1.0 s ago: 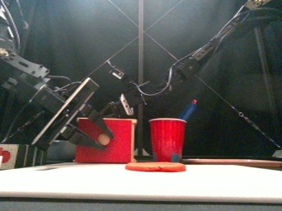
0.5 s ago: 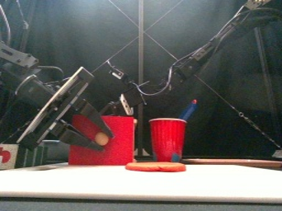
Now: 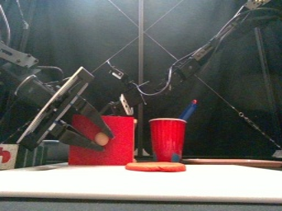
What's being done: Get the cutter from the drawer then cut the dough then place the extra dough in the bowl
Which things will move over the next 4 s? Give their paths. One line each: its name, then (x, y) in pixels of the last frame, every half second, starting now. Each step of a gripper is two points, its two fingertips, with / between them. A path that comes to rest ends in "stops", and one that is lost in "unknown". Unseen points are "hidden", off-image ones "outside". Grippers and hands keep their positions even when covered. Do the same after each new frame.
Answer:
robot's left gripper: (89, 142)/(104, 124) (85, 148)/(106, 124) (83, 144)/(104, 117) (74, 113)/(92, 81) (91, 42)/(86, 17) (94, 53)/(93, 39) (87, 66)/(85, 55) (79, 71)/(77, 60) (78, 74)/(76, 63)
robot's right gripper: (96, 118)/(96, 118) (95, 118)/(95, 118) (95, 118)/(95, 118) (93, 116)/(93, 116) (96, 80)/(96, 80) (116, 95)/(118, 98) (106, 110)/(110, 113) (105, 125)/(107, 126) (101, 99)/(101, 99)

